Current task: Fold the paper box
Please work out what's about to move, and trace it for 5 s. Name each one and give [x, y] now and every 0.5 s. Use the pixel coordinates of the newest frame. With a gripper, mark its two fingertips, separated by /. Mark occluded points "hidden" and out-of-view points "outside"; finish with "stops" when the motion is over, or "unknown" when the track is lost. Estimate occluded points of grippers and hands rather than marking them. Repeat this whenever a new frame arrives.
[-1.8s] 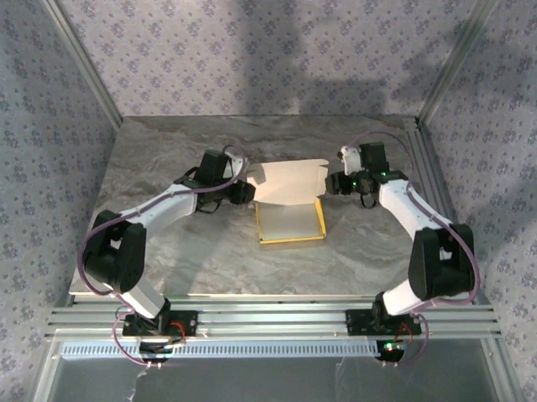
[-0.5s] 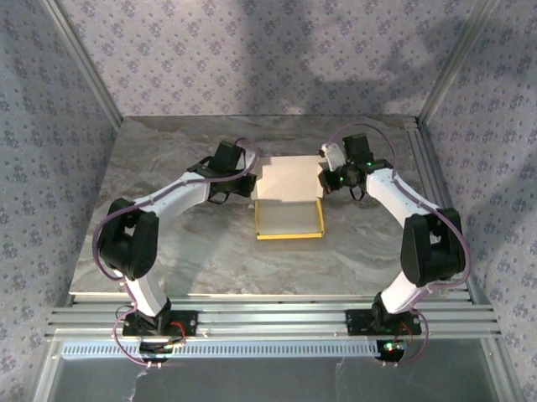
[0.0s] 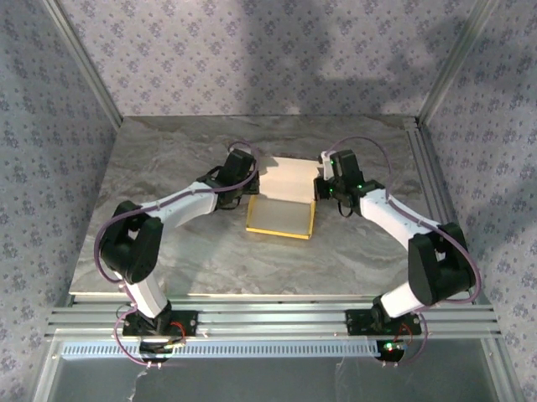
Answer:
yellow paper box: [284, 197] [281, 195] [281, 203] [281, 208] [279, 202] [279, 187] [280, 191] [288, 195] stops
robot's left gripper: [252, 180]/[252, 180] [250, 182]/[250, 182] [250, 188]/[250, 188] [252, 205]/[252, 205] [253, 220]/[253, 220] [240, 215]/[249, 213] [215, 126]/[229, 126] [237, 156]/[249, 160] [233, 151]/[245, 158] [245, 159]/[254, 171] [248, 166]/[256, 176]
robot's right gripper: [317, 184]/[317, 184] [312, 181]/[312, 181] [311, 187]/[311, 187] [311, 201]/[311, 201] [309, 217]/[309, 217] [308, 213]/[324, 212] [331, 148]/[350, 146] [313, 178]/[328, 171] [317, 169]/[331, 159] [319, 170]/[333, 158] [318, 164]/[329, 152]

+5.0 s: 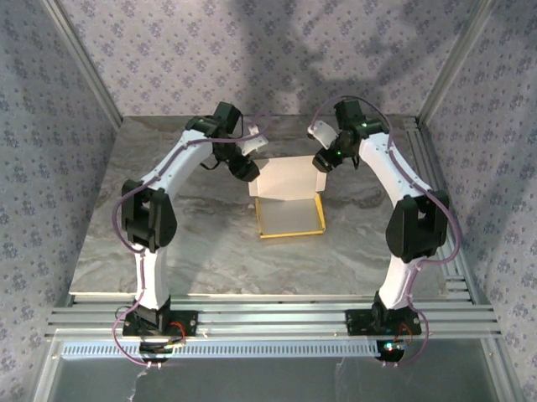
yellow paper box: [288, 195] [288, 195] [287, 196] [285, 193] [284, 189] [281, 186] [279, 183] [276, 193] [274, 199] [273, 205] [275, 209]
robot's left gripper: [248, 166]/[256, 176] [251, 168]/[255, 174] [248, 177]/[252, 181] [247, 173]/[249, 175] [247, 170]/[249, 171] [251, 161]/[251, 161] [248, 166]/[249, 166] [248, 175]/[248, 175] [245, 181]/[245, 181] [246, 187]/[246, 187] [248, 196]/[248, 196]
robot's right gripper: [318, 164]/[329, 153] [320, 166]/[326, 160] [319, 168]/[324, 162] [319, 172]/[322, 169] [318, 168]/[318, 168] [314, 163]/[315, 163] [310, 167]/[310, 167] [308, 181]/[308, 181] [304, 187]/[304, 187] [304, 195]/[304, 194] [306, 201]/[306, 201]

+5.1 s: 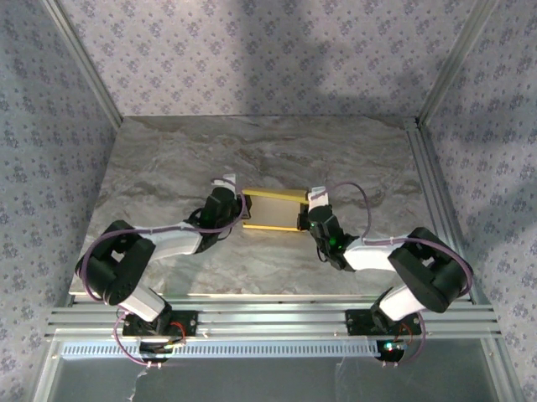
robot's left gripper: [247, 197]/[247, 197] [246, 202]/[246, 202] [248, 205]/[248, 205] [249, 207]/[249, 207] [248, 207]/[248, 207] [248, 207]/[249, 208] [247, 209]/[247, 209] [247, 211]/[247, 211] [244, 218]/[251, 218] [236, 234]/[252, 234] [236, 241]/[249, 242]
robot's right gripper: [306, 202]/[306, 202] [305, 208]/[310, 207] [305, 207]/[320, 205] [321, 183]/[335, 187] [310, 184]/[320, 191] [306, 195]/[312, 200] [306, 204]/[310, 206] [307, 208]/[309, 209] [307, 211]/[309, 212] stops

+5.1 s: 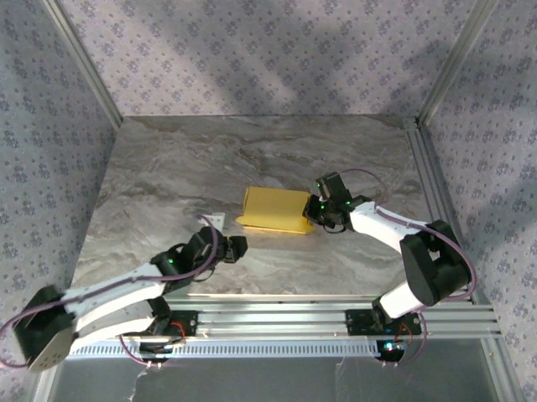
robot's left gripper: [231, 239]/[245, 239] [219, 205]/[232, 201] [246, 214]/[254, 213] [245, 219]/[251, 219] [247, 221]/[249, 221] [239, 223]/[250, 224] [232, 220]/[244, 222] [237, 227]/[246, 229] stops
robot's right gripper: [306, 213]/[308, 214] [307, 213]/[309, 214] [307, 213]/[309, 214] [307, 213]/[308, 214] [307, 216]/[307, 216] [309, 214]/[314, 216] [309, 213]/[317, 214] [299, 220]/[305, 220] [303, 231]/[312, 231] [302, 232]/[311, 233] [300, 233]/[309, 235]

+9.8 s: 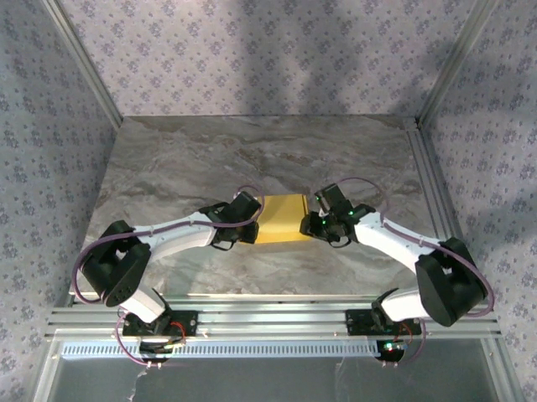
robot's right gripper: [304, 229]/[314, 232] [301, 234]/[311, 236] [300, 235]/[308, 237] [299, 235]/[306, 238] [298, 235]/[304, 238] [300, 236]/[302, 237] [302, 235]/[302, 235] [303, 232]/[303, 232] stops

